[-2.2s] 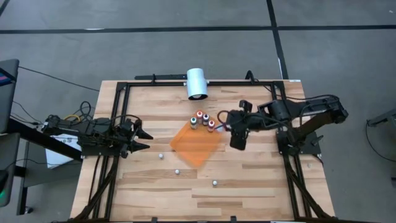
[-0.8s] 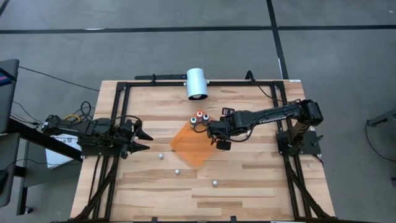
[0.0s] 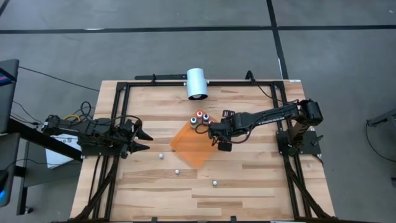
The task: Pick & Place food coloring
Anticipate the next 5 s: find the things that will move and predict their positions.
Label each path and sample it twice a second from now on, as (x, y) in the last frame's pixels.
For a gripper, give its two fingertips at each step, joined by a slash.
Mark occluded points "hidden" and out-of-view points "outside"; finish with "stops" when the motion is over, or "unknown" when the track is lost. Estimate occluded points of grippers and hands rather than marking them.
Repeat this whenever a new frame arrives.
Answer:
robot's right gripper: (221, 134)/(222, 128) (219, 136)/(220, 130) (225, 135)/(225, 129) (233, 124)/(234, 119) (237, 132)/(238, 128) (245, 130)/(246, 126) (255, 123)/(256, 119) (257, 125)/(257, 121) (245, 133)/(245, 130) (249, 132)/(249, 130) (250, 133)/(251, 131)

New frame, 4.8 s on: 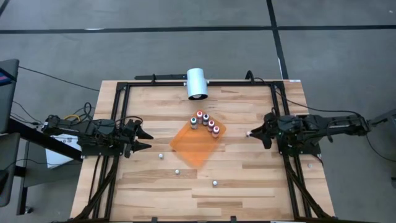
robot's right gripper: (250, 135)/(251, 132) (248, 135)/(249, 131) (250, 135)/(254, 131) (248, 133)/(253, 129) (247, 135)/(252, 131) (245, 135)/(249, 132) (246, 134)/(248, 132) (247, 134)/(248, 133) (245, 134)/(246, 133) (239, 134)/(240, 133) (226, 144)/(225, 142)

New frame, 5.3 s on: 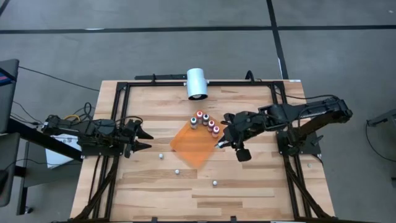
small white-capped bottle: (219, 146) (209, 140) hidden hidden hidden hidden hidden hidden hidden hidden hidden
robot's left gripper: (154, 139)/(151, 146) (154, 139)/(152, 146) (153, 138)/(152, 146) (153, 140)/(150, 149) (153, 143)/(149, 152) stops
robot's right gripper: (220, 146)/(220, 144) (209, 140)/(209, 138) (197, 131)/(197, 130) (198, 131)/(199, 130) (198, 132)/(198, 131) (196, 134)/(196, 133) stops

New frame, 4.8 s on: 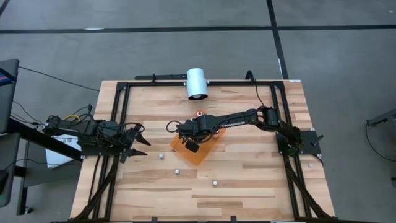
robot's left gripper: (151, 146)/(147, 154) (151, 146)/(147, 155) (151, 146)/(147, 154) (150, 147)/(148, 153) (151, 143)/(150, 150) (151, 143)/(150, 150) (151, 143)/(150, 150) (151, 142)/(150, 149) (152, 138)/(151, 145) (153, 133)/(153, 139) (157, 131)/(156, 137)
robot's right gripper: (197, 135)/(198, 134) (196, 136)/(198, 133) (196, 136)/(198, 132) (193, 131)/(195, 126) (189, 131)/(189, 128) (189, 125)/(189, 123) (197, 109)/(198, 106) (215, 101)/(216, 98) (230, 112)/(230, 110) (243, 120)/(243, 117) (257, 123)/(257, 120)

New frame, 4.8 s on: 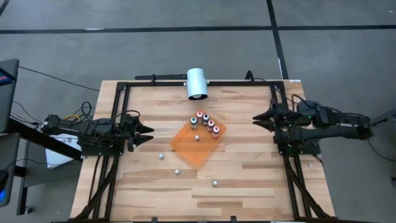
robot's left gripper: (154, 131)/(153, 137) (161, 133)/(161, 140) (160, 146)/(164, 152) (155, 156)/(160, 162) (158, 152)/(164, 158) (158, 151)/(164, 158) (158, 152)/(164, 158) (158, 152)/(163, 159) (159, 154)/(163, 158) stops

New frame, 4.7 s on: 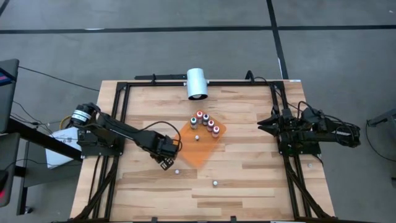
small white-capped bottle: hidden hidden (186, 148) (189, 143) hidden hidden hidden hidden hidden hidden (186, 136)
robot's left gripper: (160, 156)/(161, 158) (170, 155)/(171, 157) (186, 148)/(186, 150) (188, 137)/(189, 139) (189, 131)/(189, 134) (186, 134)/(187, 136) (187, 135)/(187, 137) (186, 135)/(187, 137) (186, 131)/(188, 137) (173, 141)/(176, 147) (169, 157)/(173, 163)

